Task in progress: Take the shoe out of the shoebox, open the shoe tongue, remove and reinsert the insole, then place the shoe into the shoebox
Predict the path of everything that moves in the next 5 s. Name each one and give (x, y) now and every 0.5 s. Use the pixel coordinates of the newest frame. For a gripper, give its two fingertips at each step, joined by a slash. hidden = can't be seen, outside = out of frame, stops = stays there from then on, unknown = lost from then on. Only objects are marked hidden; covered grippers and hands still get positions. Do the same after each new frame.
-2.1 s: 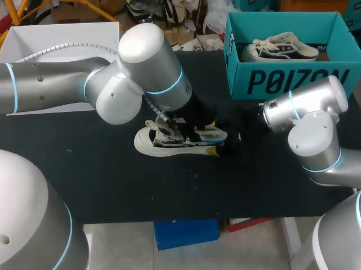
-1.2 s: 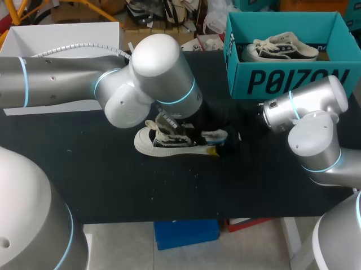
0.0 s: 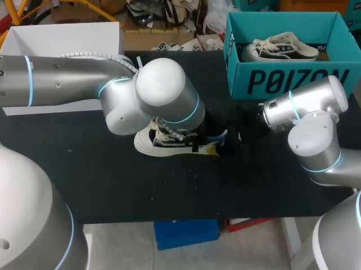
blue and white insole: (186, 138) (188, 138) (198, 131) (208, 119) (217, 100) (220, 85) (217, 72) (214, 64) (217, 58) (217, 53) (218, 48)
robot's left gripper: (207, 134)/(207, 141) (207, 136)/(206, 138) (208, 137)/(208, 139) (219, 108)/(218, 110) (218, 86)/(217, 87) (219, 73)/(218, 74) (213, 55)/(212, 56) (209, 49)/(208, 51) (210, 39)/(209, 40) (212, 28)/(211, 29) (211, 28)/(211, 29)

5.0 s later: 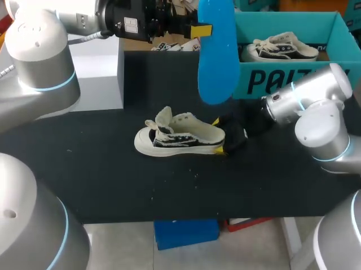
robot's right gripper: (214, 151)/(211, 130) (221, 143)/(218, 124) (219, 137)/(216, 118) (216, 140)/(214, 119) (211, 141)/(209, 120) (205, 140)/(204, 119) (206, 143)/(204, 120) (205, 143)/(204, 120) (206, 146)/(205, 123) (208, 146)/(207, 123) (211, 146)/(210, 123)

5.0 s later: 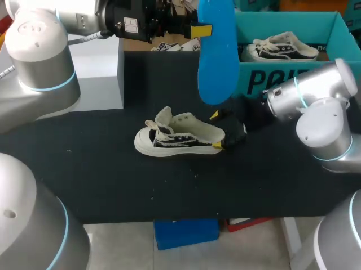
black and white canvas shoe: (179, 137) (179, 137) (179, 137) (179, 137) (179, 137) (180, 137) (180, 137) (181, 135) (189, 121) (190, 118) (189, 118)
robot's right gripper: (211, 146)/(210, 123) (214, 138)/(211, 117) (210, 131)/(206, 111) (194, 125)/(191, 111) (190, 128)/(189, 119) (187, 129)/(187, 125) (188, 129)/(188, 128) (188, 128)/(188, 128) (200, 113)/(200, 113) (198, 112)/(198, 112) (200, 116)/(200, 116)

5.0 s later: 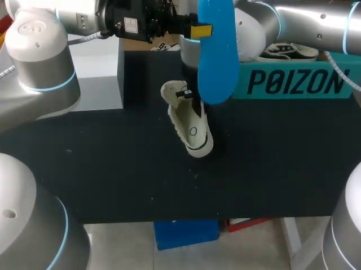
blue and white insole: (218, 48) (218, 48) (218, 48) (218, 48) (218, 48) (218, 48) (218, 48) (217, 56) (216, 64) (216, 81) (217, 100)
robot's left gripper: (211, 28)/(211, 29) (211, 28)/(211, 29) (211, 28)/(211, 29) (211, 28)/(211, 29) (211, 28)/(211, 29) (211, 28)/(211, 29) (211, 28)/(211, 29) (211, 28)/(211, 30) (214, 54)/(214, 56) (216, 57)/(215, 59) (219, 97)/(218, 100)
robot's right gripper: (200, 116)/(200, 116) (199, 123)/(205, 123) (194, 116)/(218, 125) (195, 104)/(219, 117) (200, 99)/(219, 115) (207, 93)/(221, 113) (215, 88)/(223, 109) (219, 83)/(220, 105) stops

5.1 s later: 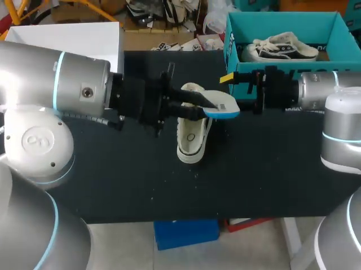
blue and white insole: (217, 104) (213, 117) (208, 132) (199, 147) (201, 146) (196, 138) (192, 131) (197, 106) (202, 101) stops
robot's left gripper: (215, 108)/(214, 110) (205, 118)/(204, 121) (206, 144)/(205, 146) (198, 163)/(197, 165) (199, 167)/(199, 168) (196, 168)/(196, 169) (193, 151)/(193, 152) (198, 126)/(198, 127) (205, 116)/(205, 117) stops

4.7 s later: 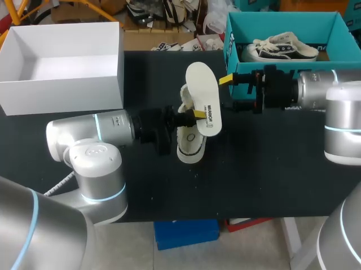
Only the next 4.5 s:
robot's left gripper: (205, 116)/(205, 117) (205, 116)/(205, 117) (205, 116)/(205, 117) (206, 116)/(205, 118) (190, 107)/(178, 116) (187, 101)/(168, 105) (189, 97)/(166, 101) (199, 92)/(172, 101) (200, 92)/(170, 98) (212, 96)/(181, 101)
robot's right gripper: (219, 83)/(220, 104) (214, 85)/(216, 102) (209, 94)/(209, 101) (207, 97)/(207, 98) stops

